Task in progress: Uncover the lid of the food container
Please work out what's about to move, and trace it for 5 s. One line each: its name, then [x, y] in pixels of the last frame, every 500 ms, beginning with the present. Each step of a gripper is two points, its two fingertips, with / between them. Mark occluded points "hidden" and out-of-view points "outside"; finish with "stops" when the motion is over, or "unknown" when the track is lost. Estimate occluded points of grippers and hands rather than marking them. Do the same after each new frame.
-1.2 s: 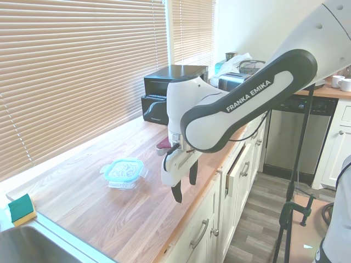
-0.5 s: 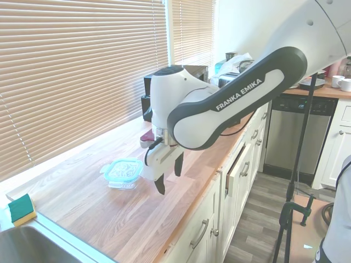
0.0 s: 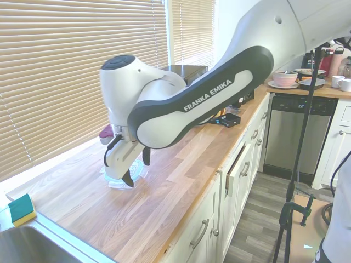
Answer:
gripper: [144, 163]/[130, 183] [131, 171]/[122, 194] [126, 174]/[120, 198] [118, 174]/[112, 198] [118, 170]/[112, 193] [119, 171]/[114, 194] [118, 178]/[115, 188] [116, 179]/[116, 180] [115, 169]/[115, 169] [116, 145]/[116, 145] [133, 128]/[133, 128]

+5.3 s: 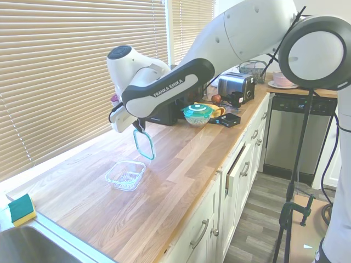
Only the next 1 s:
clear lid with blue rim: [144, 145] [150, 153] [154, 160]
gripper: [141, 130]/[141, 130] [155, 138]/[155, 138] [167, 150]/[167, 150]

